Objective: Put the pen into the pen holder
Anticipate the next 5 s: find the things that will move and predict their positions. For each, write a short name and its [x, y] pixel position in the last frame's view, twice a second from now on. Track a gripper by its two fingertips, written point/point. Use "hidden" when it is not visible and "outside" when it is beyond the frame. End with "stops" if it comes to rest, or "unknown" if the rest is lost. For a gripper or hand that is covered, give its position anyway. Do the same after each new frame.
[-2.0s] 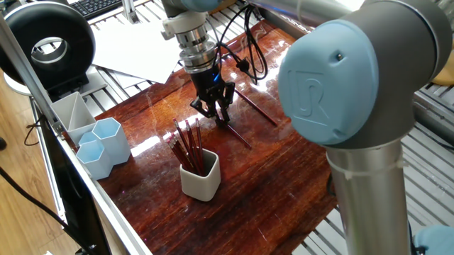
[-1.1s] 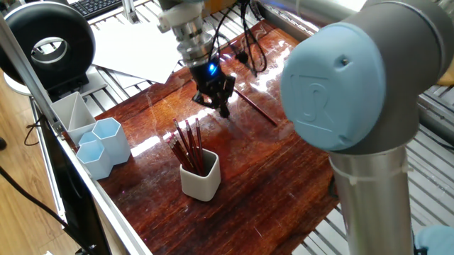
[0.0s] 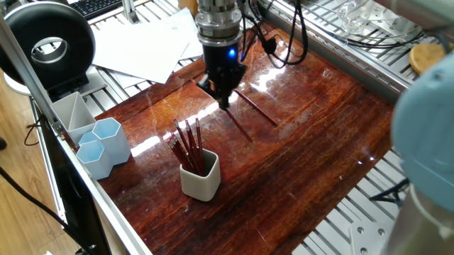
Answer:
red pencil: [223, 109] [216, 102] [208, 93] [200, 86] [198, 84] [189, 76] [192, 72] [195, 76] [190, 71] [189, 68] [193, 69]
gripper: [222, 106]/[223, 106] [204, 91]/[205, 91] [197, 84]/[197, 84] [197, 83]/[197, 82] [191, 78]/[191, 77] [184, 72]/[184, 72] [191, 67]/[191, 67] [193, 70]/[193, 70] [186, 64]/[186, 64] [188, 59]/[189, 59] [192, 61]/[192, 61]

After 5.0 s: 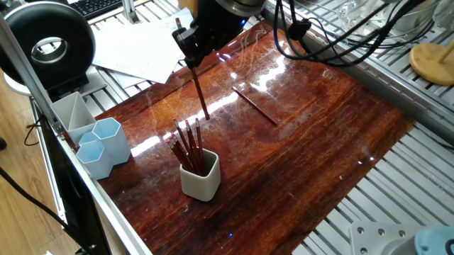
red pencil: [193, 69] [202, 73] [206, 84] [191, 87] [184, 100] [184, 110] [188, 116] [194, 122] [191, 125] [191, 133] [192, 141]
gripper: [191, 62]/[192, 62] [201, 69]/[201, 69] [204, 77]/[205, 77] [187, 79]/[187, 79] [182, 94]/[183, 94] [181, 101]/[182, 101] [184, 106]/[185, 106] [192, 116]/[192, 116] [191, 116]/[191, 116] [189, 124]/[191, 123] [188, 139]/[200, 133]

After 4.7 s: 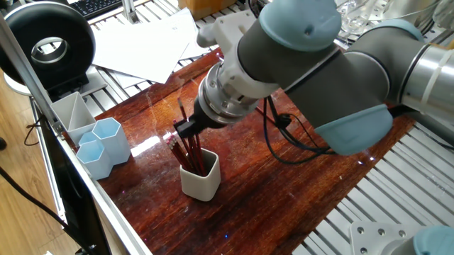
red pencil: [191, 136] [193, 144] [195, 153] stops
gripper: [187, 134]/[199, 129] [189, 142]/[201, 136] [200, 149]/[212, 143] [230, 142]/[240, 135] [242, 120]/[248, 114] [245, 115]/[245, 115] [249, 117]/[249, 117] [246, 115]/[254, 107] [254, 105]/[259, 99] [246, 107]/[255, 100] [248, 107]/[256, 100]

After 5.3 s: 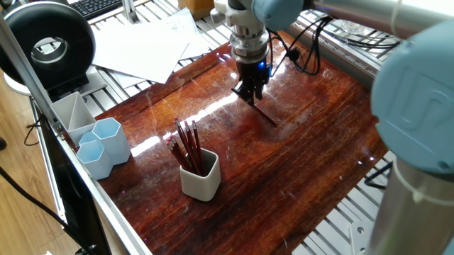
red pencil: [255, 106] [255, 106] [255, 106] [255, 107] [256, 103] [254, 98] [249, 108] [233, 106] [229, 107] [227, 108] [213, 105]
gripper: [250, 105]/[258, 99] [252, 105]/[260, 99] [252, 108]/[260, 102] [253, 108]/[257, 106] [256, 105]/[256, 105] [254, 100]/[255, 100] [250, 109]/[250, 108] [238, 113]/[238, 113] [227, 108]/[228, 108] [228, 110]/[229, 110] [212, 107]/[212, 107]

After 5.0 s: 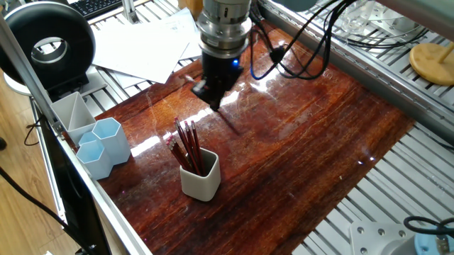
red pencil: [213, 105] [197, 96] [201, 96] [199, 108] [194, 104] [187, 87] [188, 89] [197, 100] [186, 102] [178, 107] [179, 115]
gripper: [213, 107]/[213, 107] [198, 99]/[198, 99] [203, 96]/[203, 96] [201, 112]/[201, 112] [195, 112]/[195, 112] [191, 96]/[191, 96] [189, 93]/[189, 92] [202, 107]/[202, 106] [196, 108]/[196, 108] [181, 108]/[182, 108] [181, 116]/[182, 115]

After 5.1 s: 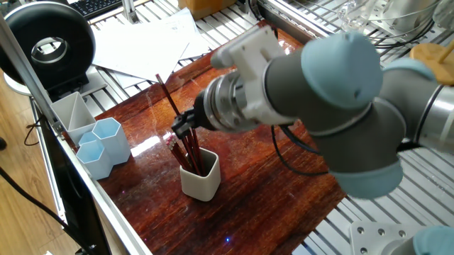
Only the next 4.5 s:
red pencil: [179, 116] [184, 128] [189, 143] [192, 152] stops
gripper: [181, 119]/[182, 119] [184, 126]/[184, 126] [185, 138]/[193, 131] [187, 150]/[200, 139] [202, 150]/[212, 141] [240, 135]/[242, 133] [252, 136]/[252, 135] [239, 131]/[239, 131] [241, 128]/[242, 128] [240, 99]/[241, 98]

